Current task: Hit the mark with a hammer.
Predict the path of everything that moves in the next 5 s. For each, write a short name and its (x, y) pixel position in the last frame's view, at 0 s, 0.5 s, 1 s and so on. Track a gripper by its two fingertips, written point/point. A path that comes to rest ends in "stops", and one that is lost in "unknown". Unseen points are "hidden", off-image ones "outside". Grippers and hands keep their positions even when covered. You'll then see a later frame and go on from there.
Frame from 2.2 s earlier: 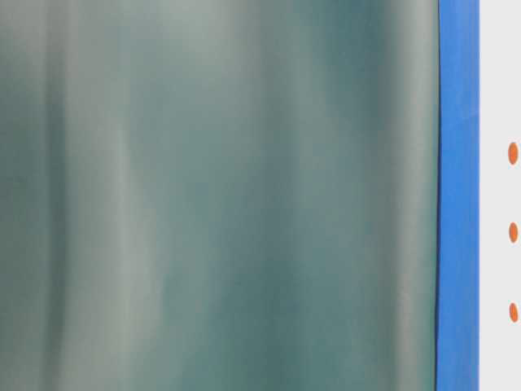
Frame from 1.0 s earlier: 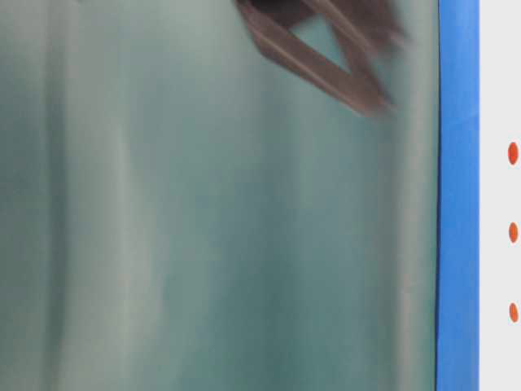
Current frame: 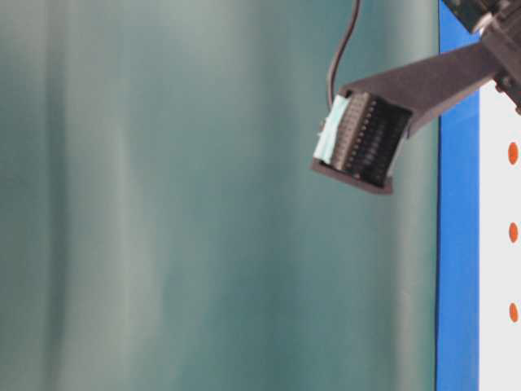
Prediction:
wooden mallet: hidden hidden hidden hidden hidden (303, 253) (252, 256) stops
right gripper: (519, 195)/(519, 200) (519, 217)/(519, 218) (502, 233)/(498, 233) (443, 237)/(428, 234) (384, 240)/(357, 235) (327, 246)/(292, 241) (274, 259)/(235, 257) (269, 258)/(230, 257) (269, 258)/(230, 257) (270, 258)/(231, 257) (273, 257)/(234, 256)
left gripper: outside outside outside outside outside outside outside outside outside (187, 362)/(236, 358) (194, 350)/(234, 345)

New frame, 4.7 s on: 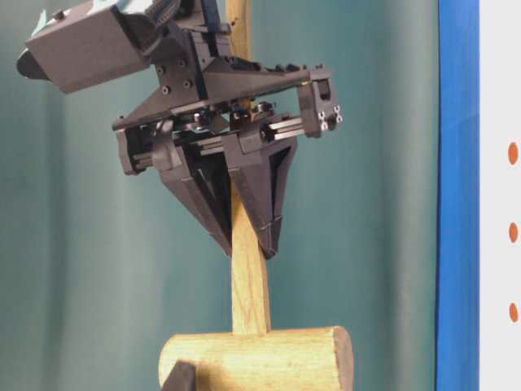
wooden mallet: (249, 253) (254, 253) (264, 254) (294, 262) (301, 271) (297, 274) (300, 275) (306, 273) (296, 229) (299, 203) (302, 201)
right gripper: (271, 257)/(232, 257) (275, 256)/(237, 255) (283, 251)/(243, 253) (293, 232)/(248, 238) (318, 222)/(271, 225) (332, 227)/(293, 223) (332, 234)/(303, 226) (335, 232)/(304, 226) (323, 185)/(303, 177) (324, 161)/(306, 154) (327, 160)/(309, 154)
left gripper: (187, 362)/(236, 358) (201, 338)/(233, 333) (214, 329)/(238, 324) (244, 344)/(252, 333) (254, 360)/(249, 342) (251, 366)/(243, 345) (255, 368)/(246, 347) (247, 380)/(240, 353) outside outside outside

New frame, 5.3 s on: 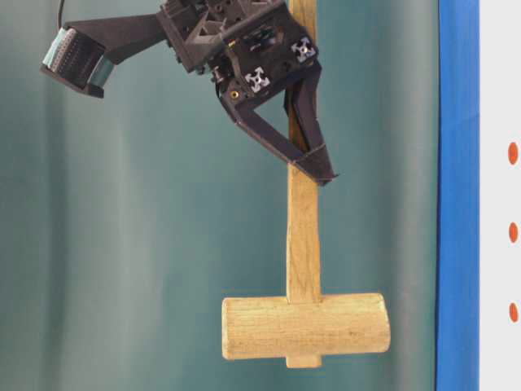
wooden mallet: (304, 222) (374, 216) (436, 208) (375, 188) (312, 130) (310, 108) (307, 86) (360, 60) (415, 56) (349, 84) (343, 137)
right gripper: (328, 182)/(311, 174) (403, 178)/(386, 171) (468, 171)/(451, 166) (397, 151)/(381, 145) (335, 89)/(322, 84) (335, 66)/(321, 60) (335, 42)/(320, 36) (390, 14)/(374, 11) (446, 4)/(429, 3) (377, 32)/(359, 27) (369, 86)/(351, 81)

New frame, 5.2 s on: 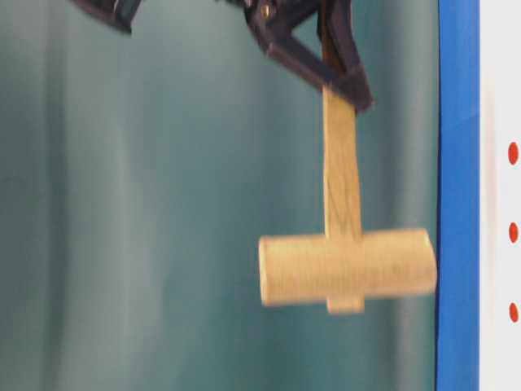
wooden mallet: (341, 159) (344, 209) (345, 220) (345, 220) (346, 221) (349, 222) (352, 227) (356, 251) (362, 265) stops
right gripper: (366, 108)/(348, 103) (369, 164)/(350, 157) (370, 176)/(350, 169) (370, 176)/(350, 169) (371, 176)/(351, 169) (374, 176)/(353, 169) (374, 176)/(351, 170) (363, 177)/(330, 177) (373, 182)/(330, 187) (419, 201)/(364, 206) (413, 206)/(366, 207)
left gripper: outside outside outside (299, 348)/(282, 336) (313, 310)/(299, 298) (319, 310)/(306, 299) (321, 313)/(309, 305) (308, 329)/(302, 331) (307, 340)/(303, 346) stops

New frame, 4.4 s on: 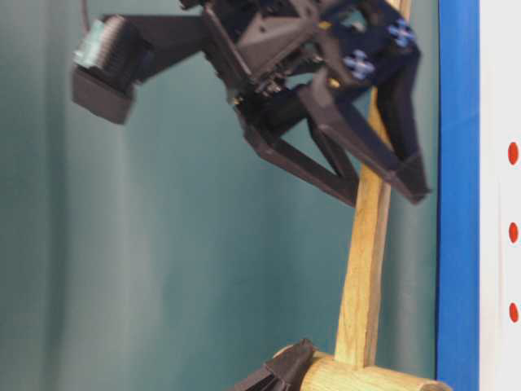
wooden mallet: (366, 266) (366, 267) (366, 268) (367, 246) (369, 208) (372, 171) (377, 164) (463, 186) (509, 253) hidden hidden
right gripper: (421, 200)/(363, 206) (414, 205)/(365, 207) (408, 210)/(367, 207) (401, 187)/(365, 183) (393, 145)/(359, 143) (386, 103)/(354, 103) (391, 90)/(361, 89) (480, 88)/(441, 89) (515, 159)/(501, 161) (519, 213)/(519, 213) (519, 212)/(519, 214)

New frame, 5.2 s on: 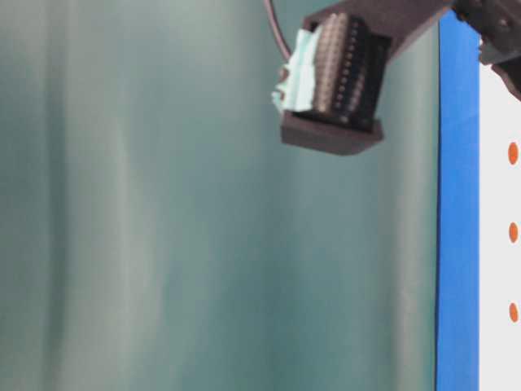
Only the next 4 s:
right gripper: (519, 204)/(519, 208) (519, 185)/(501, 191) (519, 165)/(480, 174) (513, 147)/(457, 158) (321, 138)/(311, 132) (232, 55)/(225, 53) outside outside outside

